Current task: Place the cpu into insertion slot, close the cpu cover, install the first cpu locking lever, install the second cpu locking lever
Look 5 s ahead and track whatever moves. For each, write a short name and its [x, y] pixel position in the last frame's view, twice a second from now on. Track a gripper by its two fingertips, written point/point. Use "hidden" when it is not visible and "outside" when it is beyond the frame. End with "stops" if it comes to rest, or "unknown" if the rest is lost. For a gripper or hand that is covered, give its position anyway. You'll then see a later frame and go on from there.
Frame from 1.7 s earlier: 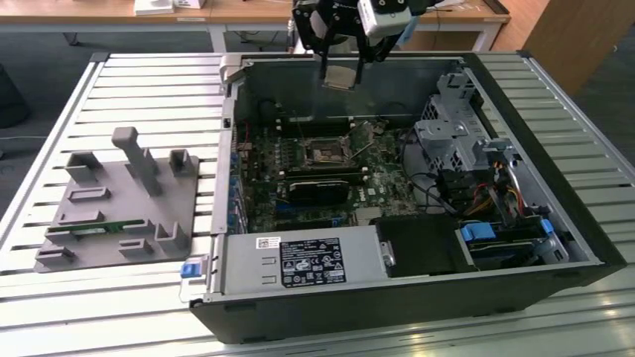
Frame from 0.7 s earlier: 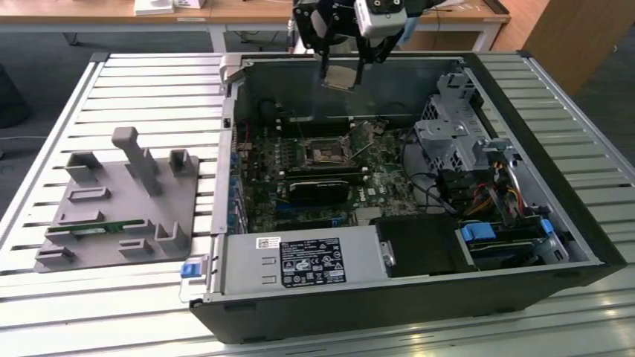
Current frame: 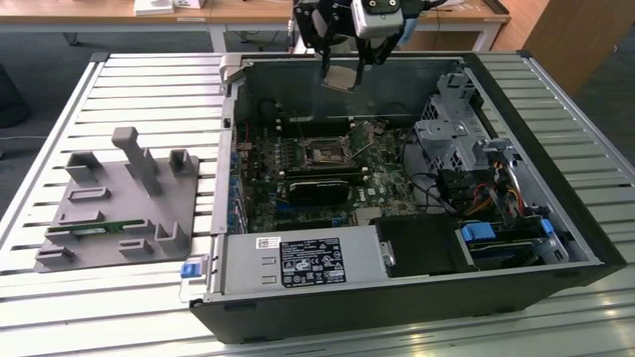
gripper: [355, 88]/[327, 81] [356, 89]/[328, 81] [356, 90]/[329, 82] [356, 91]/[330, 82] [356, 93]/[331, 83] [356, 95]/[332, 83] [356, 96]/[333, 84] [356, 98]/[334, 84] [356, 99]/[335, 85] stops

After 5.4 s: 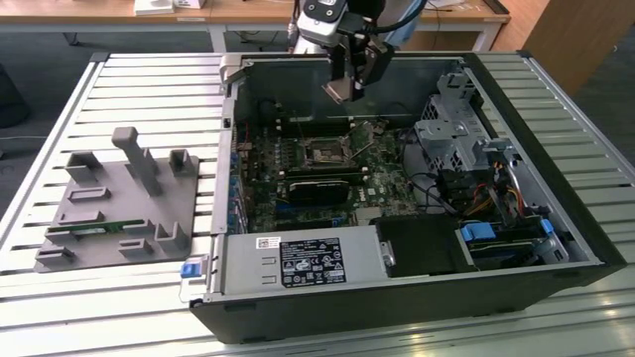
silver CPU chip: [340, 89] [340, 91] [339, 92] [339, 95] [338, 97] [338, 99] [337, 101] [336, 104] [336, 106] stops
gripper: [354, 104]/[338, 88] [354, 106]/[338, 90] [353, 108]/[339, 91] [352, 110]/[340, 93] [352, 112]/[340, 95] [351, 115]/[341, 97] [349, 117]/[342, 99] [348, 119]/[342, 101] [347, 123]/[341, 105] stops

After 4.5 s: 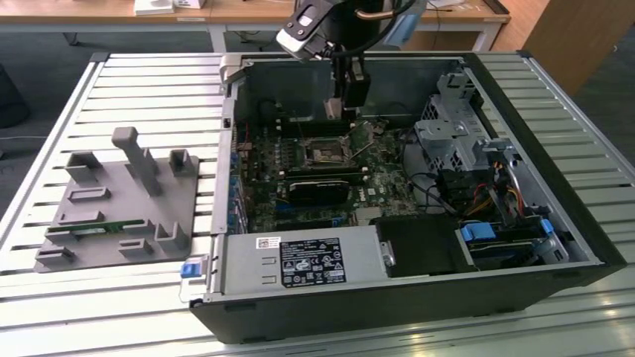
silver CPU chip: [335, 108] [335, 110] [335, 112] [335, 114] [334, 116] [334, 118] [333, 120] stops
gripper: [347, 125]/[341, 107] [346, 127]/[341, 109] [346, 128]/[341, 110] [346, 130]/[340, 112] [345, 133]/[340, 115] [345, 135]/[340, 117] [345, 137]/[339, 119] stops

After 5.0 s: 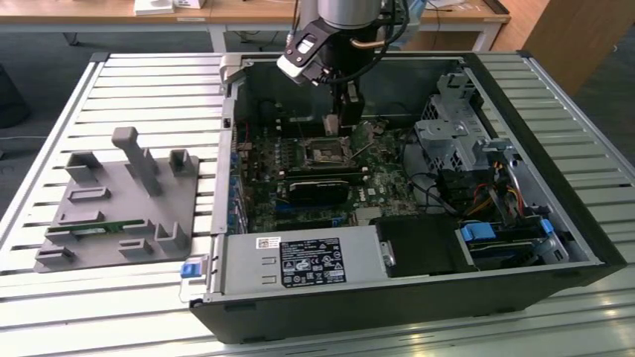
silver CPU chip: [332, 124] [332, 126] [331, 129] [331, 131] [330, 133] [330, 134] [330, 135] [330, 136] stops
gripper: [343, 141]/[339, 123] [343, 144]/[338, 126] [342, 147]/[337, 129] [341, 149]/[337, 131] [341, 150]/[337, 133] [341, 153]/[336, 135] stops

